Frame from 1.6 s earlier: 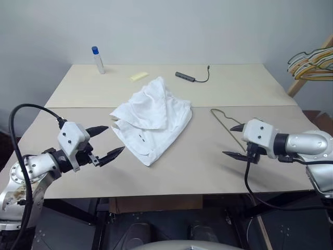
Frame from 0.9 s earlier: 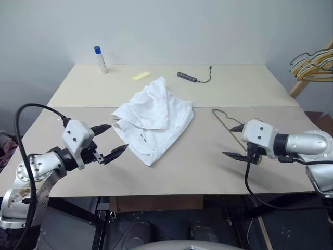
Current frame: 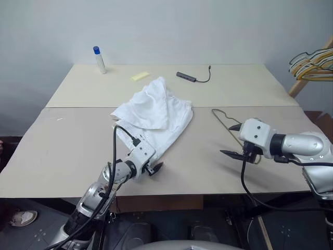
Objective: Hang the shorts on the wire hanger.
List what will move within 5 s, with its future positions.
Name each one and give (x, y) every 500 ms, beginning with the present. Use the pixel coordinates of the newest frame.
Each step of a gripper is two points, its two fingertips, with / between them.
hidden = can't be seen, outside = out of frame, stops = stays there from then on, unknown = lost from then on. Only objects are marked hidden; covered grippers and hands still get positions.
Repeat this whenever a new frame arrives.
white shorts: (153, 120) (149, 122) (144, 125) (137, 129) (138, 131) (150, 136) (153, 94) (148, 39) (149, 80) (150, 120) (150, 144)
green wire hanger: (240, 131) (238, 130) (236, 130) (236, 130) (237, 130) (234, 129) stops
left gripper: (146, 151)/(163, 162) (140, 154)/(149, 160) (132, 156)/(134, 157) (116, 153)/(118, 157) (112, 156)/(115, 160) (114, 158)/(116, 161) (98, 92)/(99, 95) (75, 15)/(78, 19) (87, 75)/(90, 85) (99, 135)/(101, 152) (110, 157)/(113, 184)
right gripper: (228, 129)/(220, 151) (220, 128)/(213, 150) (206, 127)/(200, 148) (176, 125)/(174, 142) (176, 132)/(177, 137) (192, 144)/(193, 146) (200, 90)/(202, 93) (200, 19)/(202, 23) (197, 71)/(200, 82) (193, 123)/(198, 142) (200, 141)/(202, 164)

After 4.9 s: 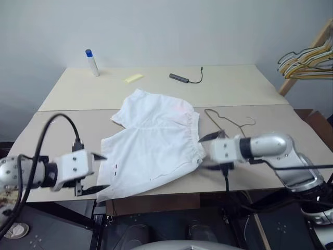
green wire hanger: (233, 130) (232, 130) (231, 130) (231, 130) (228, 126) (200, 106) (171, 86) (163, 85) (153, 80) (146, 77) (139, 73)
left gripper: (108, 158)/(110, 185) (120, 150)/(124, 177) (133, 142)/(138, 169) (143, 135)/(150, 163) (146, 112)/(161, 133) (154, 97)/(162, 108) (161, 82)/(163, 83) (153, 80)/(154, 81) (139, 75)/(140, 76) (126, 71)/(127, 73) (112, 68)/(114, 70)
right gripper: (198, 141)/(200, 166) (208, 141)/(209, 158) (217, 141)/(217, 149) (225, 139)/(224, 142) (227, 134)/(227, 136) (206, 123)/(205, 126) (184, 113)/(183, 115) (185, 110)/(178, 123) (184, 110)/(174, 129) (177, 122)/(171, 135) (169, 134)/(168, 141)

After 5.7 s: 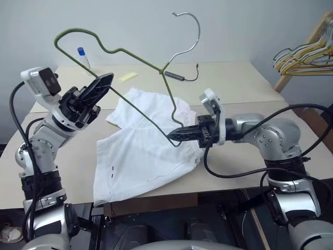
green wire hanger: (139, 78) (142, 79) (142, 79) (155, 76) (190, 84) (232, 144) (224, 135) (215, 124) (204, 111) (194, 99) (170, 100)
left gripper: (112, 73)/(114, 75) (116, 74)/(117, 77) (115, 73)/(116, 76) (123, 93)/(127, 99) (140, 131)/(150, 147) (145, 129)/(153, 148) (145, 131)/(153, 151) (142, 126)/(151, 147) (135, 111)/(146, 132) (128, 97)/(141, 117) (113, 67)/(123, 93)
right gripper: (168, 135)/(166, 137) (168, 136)/(166, 139) (166, 139)/(165, 141) (171, 135)/(170, 137) (195, 135)/(195, 137) (236, 176)/(236, 178) (230, 166)/(230, 168) (225, 155)/(225, 157) (219, 143)/(219, 145) (214, 131)/(213, 133) (199, 128)/(198, 130)

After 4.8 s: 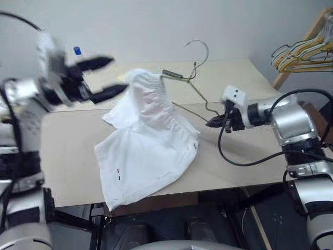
white shorts: (146, 142) (139, 154) (139, 155) (139, 155) (138, 155) (135, 155) (138, 154) (148, 152) (159, 149) (163, 140) (164, 139)
green wire hanger: (181, 92) (155, 112) (151, 116) (150, 117) (147, 109) (145, 106) (144, 105) (146, 107) (151, 109) (157, 102) (157, 102)
left gripper: (114, 59)/(129, 85) (110, 78)/(114, 106) (128, 106)/(126, 120) (126, 111)/(130, 118) (122, 108)/(126, 113) (120, 105)/(124, 111) (118, 104)/(122, 110) (118, 106)/(122, 112) (122, 106)/(126, 112) (126, 97)/(131, 104) (126, 98)/(131, 105)
right gripper: (206, 123)/(206, 125) (188, 136)/(188, 137) (186, 137)/(186, 139) (187, 137)/(187, 139) (210, 114)/(202, 127) (192, 132)/(182, 144) (182, 141)/(180, 144) (193, 131)/(192, 132) (201, 120)/(200, 122) (194, 107)/(194, 108) (194, 96)/(187, 111)

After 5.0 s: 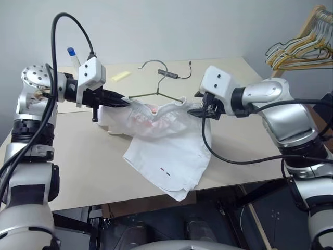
white shorts: (164, 139) (166, 142) (166, 144) (175, 142) (215, 135) (270, 126) (293, 129) (297, 131) (297, 133) (297, 133) (303, 140)
green wire hanger: (157, 102) (158, 104) (159, 103) (181, 97) (243, 92) (296, 88) hidden hidden hidden hidden hidden
left gripper: (126, 98)/(131, 105) (127, 98)/(132, 106) (126, 91)/(131, 103) (122, 61)/(132, 87) (123, 53)/(136, 78) (141, 54)/(153, 82) (150, 66)/(160, 93) (153, 72)/(163, 99) (154, 73)/(164, 100) (154, 74)/(163, 101) (139, 85)/(150, 108)
right gripper: (194, 96)/(187, 111) (189, 99)/(181, 116) (185, 109)/(182, 113) (201, 110)/(200, 113) (250, 108)/(249, 111) (292, 96)/(291, 98) outside outside outside outside outside

